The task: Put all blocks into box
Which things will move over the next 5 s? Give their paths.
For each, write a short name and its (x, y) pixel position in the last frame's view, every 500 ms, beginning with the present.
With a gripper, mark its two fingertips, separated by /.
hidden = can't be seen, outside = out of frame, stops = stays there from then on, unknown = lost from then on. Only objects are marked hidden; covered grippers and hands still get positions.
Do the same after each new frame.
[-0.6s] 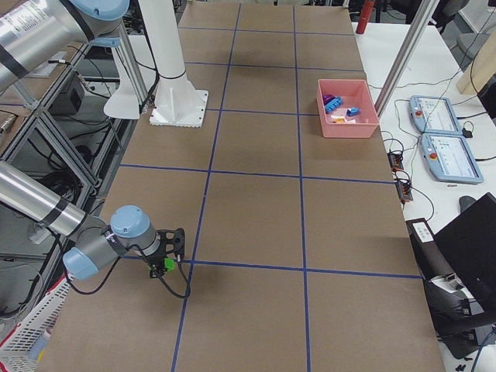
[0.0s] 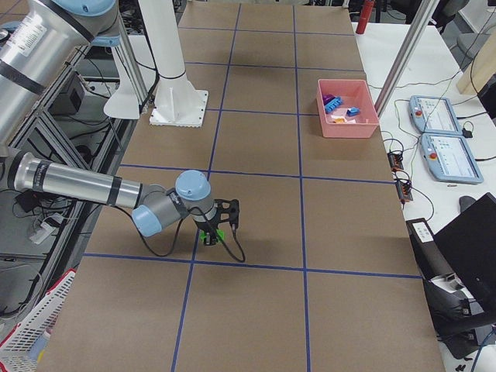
green block: (212, 236) (258, 198) (299, 158) (323, 116) (337, 95) (342, 96) (343, 107) (344, 114) stops
robot's left gripper: outside/(276, 2) outside outside outside outside outside outside outside outside outside outside
robot's right gripper: (215, 233)/(215, 242) (262, 203)/(262, 211) (303, 152)/(303, 159) (327, 112)/(328, 118) (341, 86)/(341, 91) (348, 84)/(348, 89) (349, 86)/(349, 92) (348, 80)/(348, 93) (349, 76)/(349, 89) (344, 89)/(347, 103) (335, 129)/(341, 147)

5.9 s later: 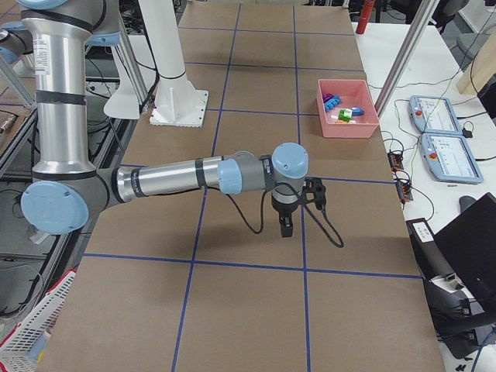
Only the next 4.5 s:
robot's right gripper: (282, 206)/(286, 232) (254, 236)/(256, 264) (255, 233)/(256, 261) stops

